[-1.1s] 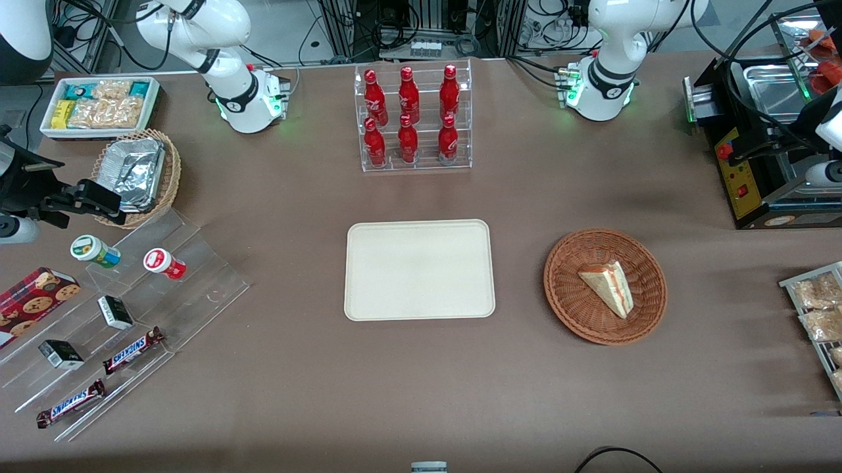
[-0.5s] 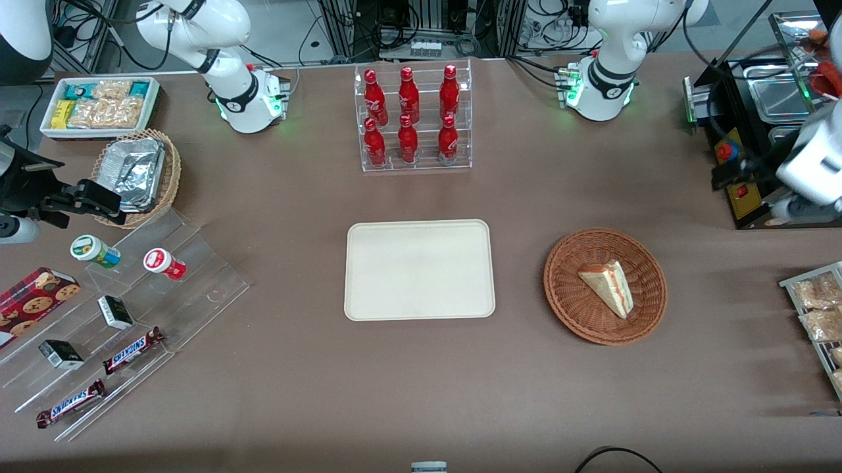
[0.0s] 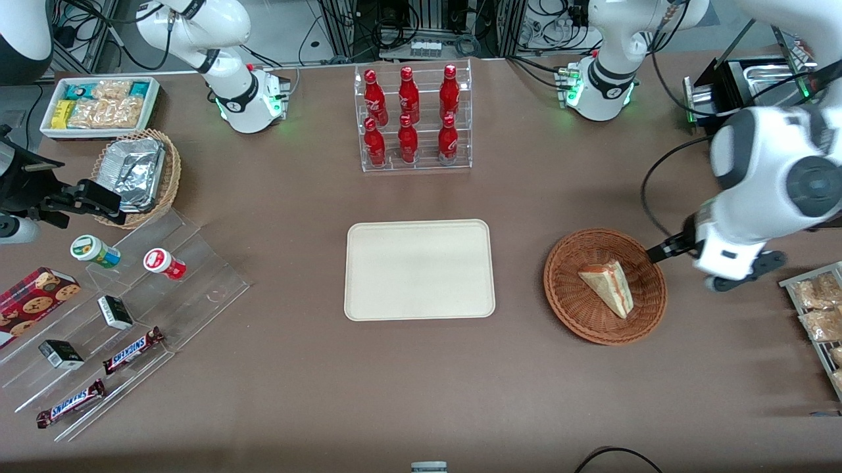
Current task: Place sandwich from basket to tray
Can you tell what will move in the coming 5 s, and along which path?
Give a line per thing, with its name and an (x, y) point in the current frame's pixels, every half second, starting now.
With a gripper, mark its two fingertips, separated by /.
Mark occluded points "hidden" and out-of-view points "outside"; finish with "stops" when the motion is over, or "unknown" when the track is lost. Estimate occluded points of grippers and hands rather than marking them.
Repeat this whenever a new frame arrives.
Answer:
triangular sandwich: (609, 286) (609, 288) (609, 290) (610, 293) (608, 288) (585, 274) (508, 270) (445, 270) (419, 263) stops
gripper: (654, 255)/(693, 237) (617, 276)/(647, 253) (608, 285)/(635, 263) (598, 283)/(622, 263) (610, 279)/(618, 273) (593, 258)/(598, 254) (498, 240)/(503, 238) (434, 247)/(440, 246) (414, 242)/(420, 242) (405, 246)/(427, 244) (450, 244)/(491, 232)

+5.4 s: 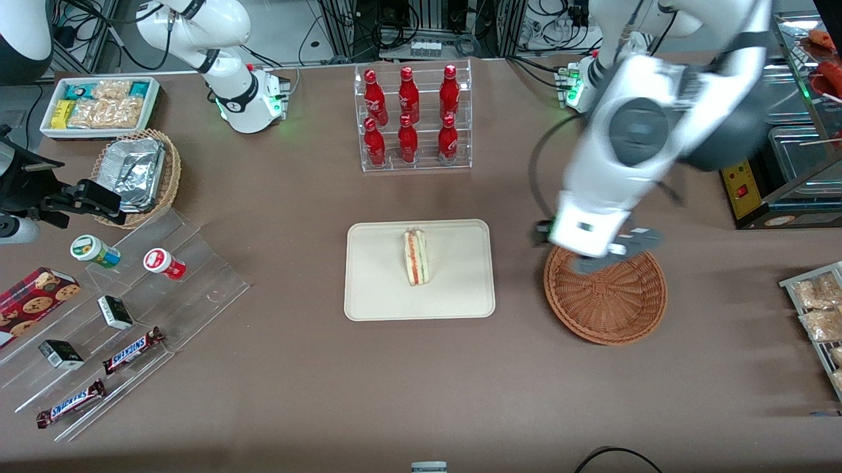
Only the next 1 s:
gripper: (551, 243)/(595, 225) (651, 246)/(699, 232) (681, 225)/(733, 219)

